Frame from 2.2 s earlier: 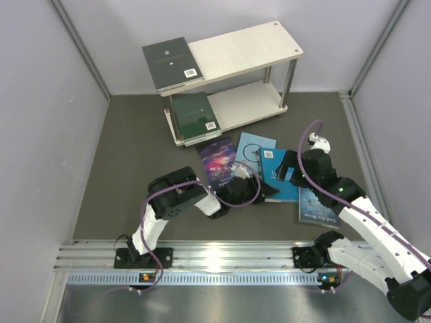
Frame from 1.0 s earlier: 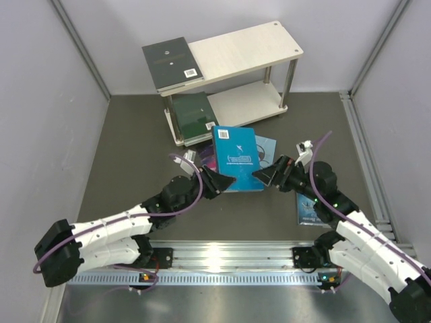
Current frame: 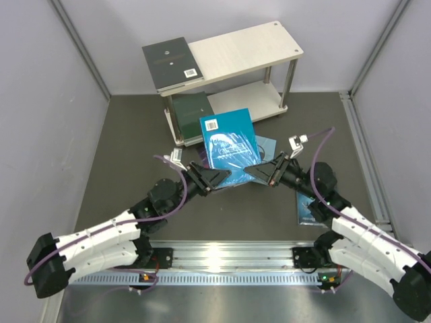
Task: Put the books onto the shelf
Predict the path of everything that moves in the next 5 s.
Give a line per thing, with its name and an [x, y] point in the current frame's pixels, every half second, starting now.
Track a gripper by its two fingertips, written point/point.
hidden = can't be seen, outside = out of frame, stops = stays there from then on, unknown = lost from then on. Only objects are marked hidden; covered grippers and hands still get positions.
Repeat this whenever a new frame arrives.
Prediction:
bright blue book: [232, 149] [234, 169] [223, 111] [203, 75] [205, 46] [190, 41] [180, 51] [185, 57] [185, 58] [184, 59] [180, 61]
robot's left gripper: [226, 173]/[229, 170] [195, 177]/[213, 172] [191, 193]/[209, 190] stops
robot's right gripper: [246, 168]/[247, 169] [250, 168]/[253, 168] [247, 107]/[250, 107] [224, 60]/[227, 62] [230, 35]/[232, 39] [207, 35]/[208, 40] [197, 39]/[200, 54] [206, 46]/[211, 67] [214, 61]/[215, 65] [202, 60]/[203, 64] [190, 52]/[196, 70]

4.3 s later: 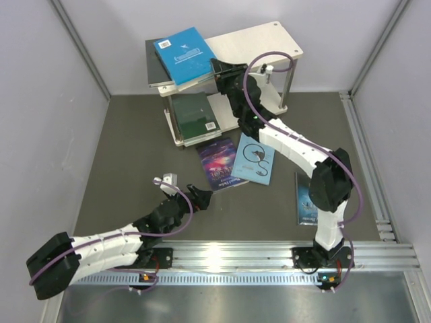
bright blue book: [185, 58] [181, 60] [177, 62] [172, 65] [182, 69] stops
light blue book with black drawing: [254, 158] [254, 158] [254, 158] [254, 158] [254, 158] [254, 158] [254, 158] [255, 157] [260, 155] [269, 156] [269, 165]
robot's left gripper: [194, 193]/[211, 190] [194, 192]/[211, 190] [194, 192]/[211, 190] [194, 192]/[211, 189] [194, 191]/[210, 189] [206, 185]/[224, 184] [216, 159]/[235, 158] [230, 159]/[247, 160] [237, 159]/[252, 159] [234, 165]/[248, 165] [236, 177]/[244, 177]
robot's right gripper: [211, 61]/[212, 65] [188, 62]/[190, 66] [195, 55]/[203, 75] [200, 63]/[211, 83] [236, 98]/[252, 112] [276, 159]/[294, 171] [262, 171]/[277, 182] [253, 163]/[263, 174] [260, 172]/[261, 174] [274, 173]/[275, 173] [272, 187]/[272, 187]

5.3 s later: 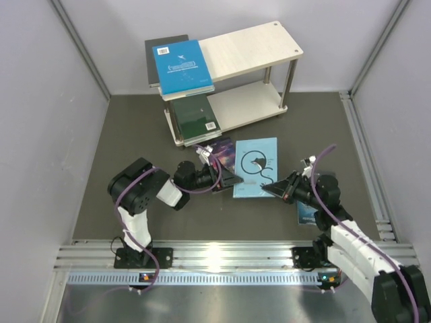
light blue book with black drawing: [256, 168] [247, 174] [235, 167] [226, 163] [227, 174] [227, 173] [231, 168] [235, 165] [248, 155] [253, 130] [252, 107]
robot's left gripper: [236, 182]/[243, 178] [237, 179]/[237, 178] [222, 168]/[223, 167] [221, 171]/[221, 170] [224, 181]/[224, 180] [223, 179]/[224, 177] [227, 174]/[227, 173] [232, 172]/[233, 171] [237, 186]/[240, 176] [224, 182]/[234, 180] [220, 191]/[230, 188]
robot's right gripper: [263, 187]/[263, 188] [251, 193]/[254, 197] [253, 192]/[260, 197] [251, 182]/[255, 191] [245, 175]/[246, 181] [248, 181]/[250, 189] [242, 185]/[247, 194] [239, 175]/[242, 179] [257, 160]/[257, 161] [266, 139]/[267, 140] [260, 111]/[260, 112]

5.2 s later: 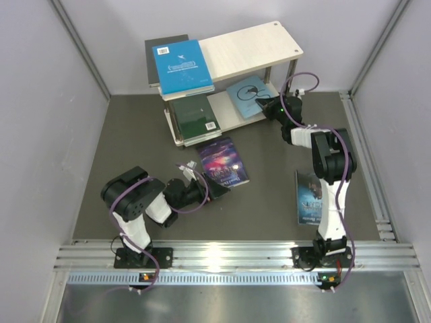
light blue book with black drawing: [251, 97] [254, 101] [257, 104] stops
purple book: [223, 164] [223, 164] [223, 164] [223, 164] [223, 164] [216, 168] [215, 178] [223, 189] [228, 191] stops
robot's left gripper: [222, 193]/[230, 188] [223, 193]/[230, 187] [223, 194]/[230, 188] [221, 193]/[228, 187] [197, 165]/[215, 157] [198, 168]/[217, 161] [203, 174]/[218, 168] [206, 190]/[220, 183] [205, 191]/[218, 184] [219, 181]/[222, 178] [217, 178]/[218, 176]
robot's right gripper: [257, 101]/[258, 102] [264, 95]/[267, 110] [264, 100]/[269, 114] [269, 138]/[278, 152] [246, 146]/[257, 156] [222, 153]/[234, 158] [211, 184]/[215, 190] [223, 195]/[225, 199] [227, 194]/[229, 199] stops

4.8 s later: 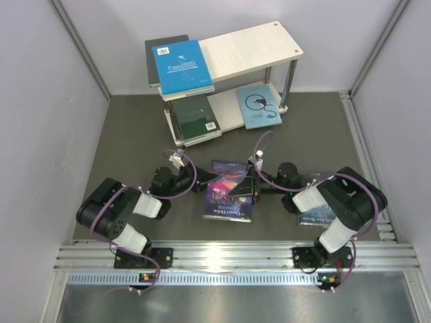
purple book: [229, 190] [222, 190] [211, 190] [200, 192] [194, 191] [191, 187] [189, 184] [205, 178] [249, 165] [270, 130] [264, 102]
robot's left gripper: [219, 177]/[220, 175] [206, 175]/[208, 174] [195, 176]/[197, 174] [183, 179]/[185, 176] [174, 180]/[176, 177] [173, 180]/[174, 177] [172, 178]/[172, 175] [178, 179]/[179, 175] [178, 193]/[189, 182] [182, 189]/[194, 180] [183, 186]/[194, 178]
robot's right gripper: [227, 194]/[229, 200] [230, 187]/[230, 196] [227, 192]/[227, 200] [210, 209]/[212, 214] [203, 207]/[205, 213] [209, 192]/[211, 196] [205, 185]/[206, 188] [214, 186]/[216, 188] [267, 175]/[269, 176] [284, 130]/[286, 132] [277, 101]/[276, 103]

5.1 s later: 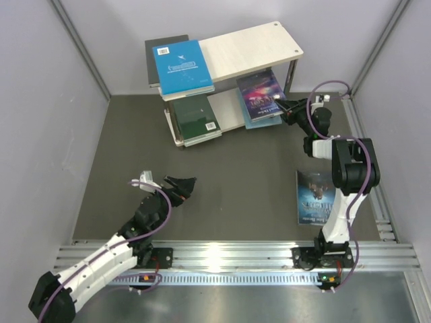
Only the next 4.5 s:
purple book: [262, 95] [261, 100] [259, 104] [261, 106] [262, 108] [262, 110] [259, 107] [257, 104] stops
robot's right gripper: [276, 100]/[276, 102] [272, 98]/[272, 100] [270, 99]/[271, 113] [272, 102]/[275, 117] [270, 110]/[274, 125] [268, 123]/[273, 139] [268, 122]/[270, 126] [267, 117]/[268, 123] [270, 113]/[275, 125] [239, 124]/[239, 124]

